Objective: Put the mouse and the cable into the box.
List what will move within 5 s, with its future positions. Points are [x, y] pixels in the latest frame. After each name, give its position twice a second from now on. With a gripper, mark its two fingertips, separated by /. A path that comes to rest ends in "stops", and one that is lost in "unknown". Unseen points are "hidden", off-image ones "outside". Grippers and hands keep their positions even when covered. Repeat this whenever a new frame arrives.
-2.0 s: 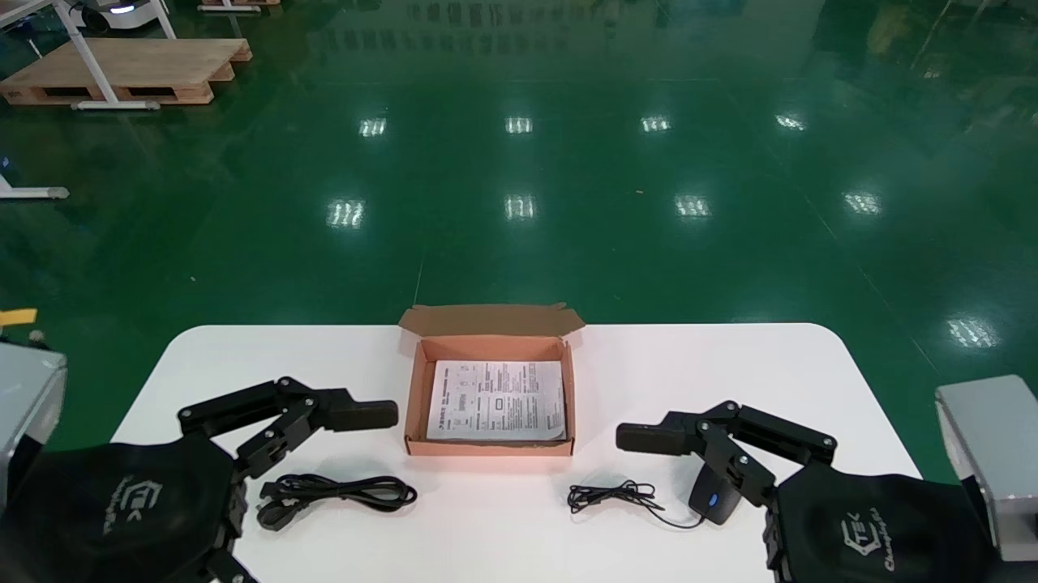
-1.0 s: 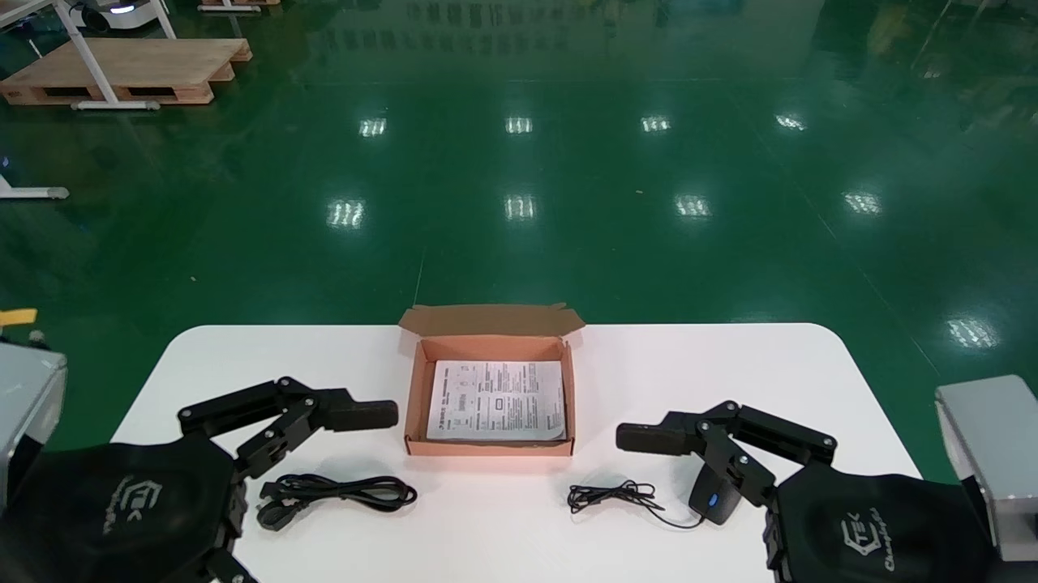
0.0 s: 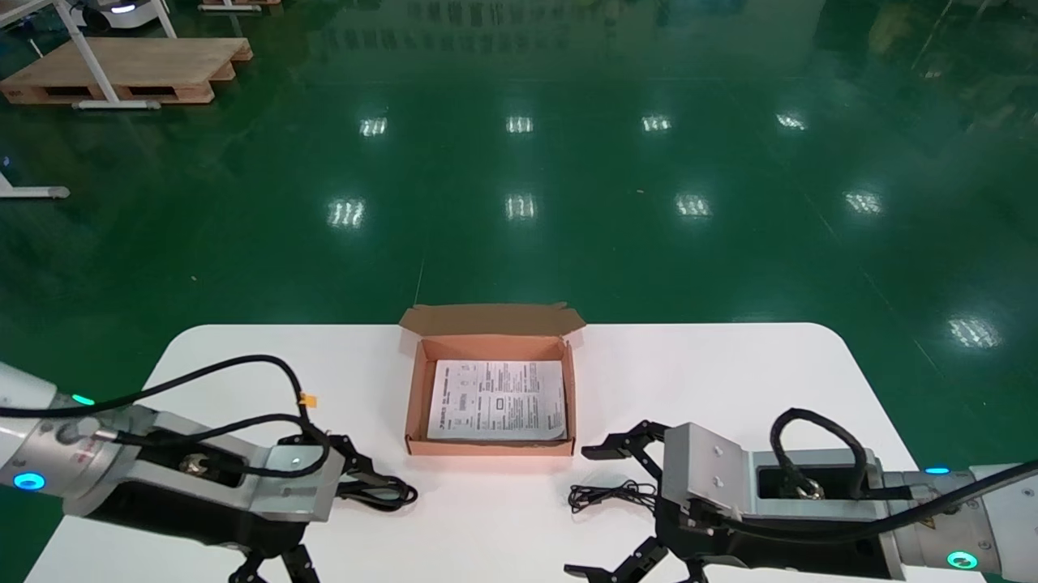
robot's left gripper: outside/[376, 499] [343, 545]/[367, 473] [340, 526]/[364, 463] [332, 531]/[356, 469] [330, 532]/[354, 470] [330, 532]/[354, 470] [329, 533]/[354, 471] [329, 533]/[354, 471] [329, 533]/[354, 471] [332, 530]/[354, 474] [338, 520]/[352, 484]
robot's right gripper: [579, 558]/[590, 467] [568, 552]/[579, 463] [582, 573]/[591, 483] [587, 581]/[595, 489] [590, 576]/[593, 495] [602, 530]/[599, 465] [605, 523]/[605, 460] [609, 524]/[609, 461] [616, 525]/[616, 463] [615, 522]/[615, 467] [612, 511]/[612, 477]

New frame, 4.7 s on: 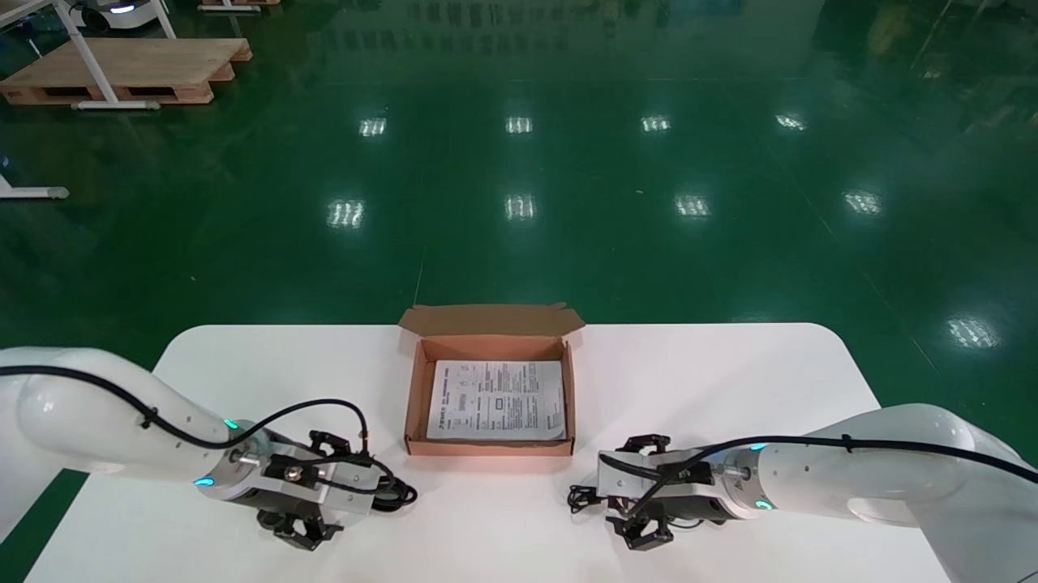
black bundled power cable: [336, 496] [336, 500] [336, 503] [343, 446] [493, 373] [500, 387] [500, 380] [502, 383] [506, 391] [509, 400] [511, 403]
black wired mouse: [717, 487] [717, 487] [717, 487] [717, 439] [699, 257] [757, 323] [733, 320] [723, 318] [722, 316] [722, 313] [661, 349]
robot's left gripper: [334, 527]/[353, 477] [341, 515]/[351, 490] [345, 506]/[348, 497] [361, 413]/[363, 406] [498, 381]/[500, 374] [498, 381]/[500, 374] [496, 369]/[498, 363] [497, 376]/[500, 369] [496, 378]/[502, 363] [414, 340]/[419, 305] [314, 312]/[302, 261]
robot's right gripper: [614, 518]/[614, 470] [612, 506]/[612, 482] [611, 497]/[611, 490] [656, 397]/[657, 391] [724, 194]/[727, 188] [728, 182]/[731, 176] [728, 182]/[731, 176] [728, 182]/[731, 177] [728, 182]/[731, 177] [719, 192]/[722, 187] [604, 241]/[605, 236]

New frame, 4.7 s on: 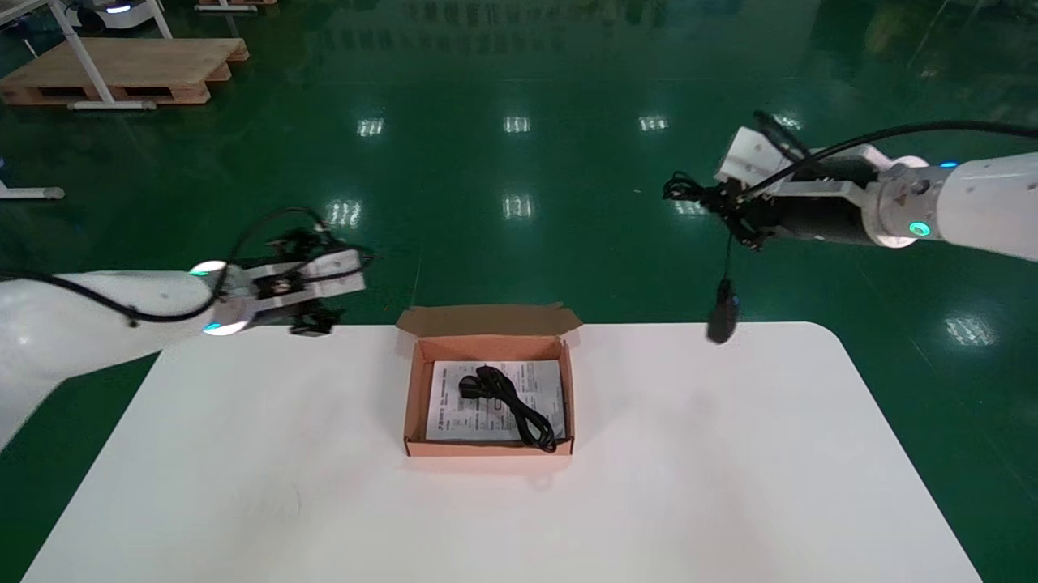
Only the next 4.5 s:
black wired mouse: [722, 313] [620, 374] [518, 435] [483, 447] [493, 425] [496, 414] [488, 420] stops
robot's left gripper: [355, 318]/[351, 274] [314, 314]/[301, 260] [313, 315]/[300, 260] [312, 316]/[299, 261] [312, 316]/[298, 261] [311, 316]/[298, 261] [311, 317]/[298, 262] [313, 324]/[299, 269] [346, 390]/[325, 338] [395, 442]/[369, 387]
robot's right gripper: [693, 208]/[695, 202] [534, 271]/[536, 265] [446, 349]/[446, 343] [449, 326]/[450, 319] [470, 344]/[470, 338] [522, 338]/[523, 333] [523, 349]/[526, 336] [524, 401]/[538, 368] [529, 441]/[556, 387] [553, 480]/[581, 401]

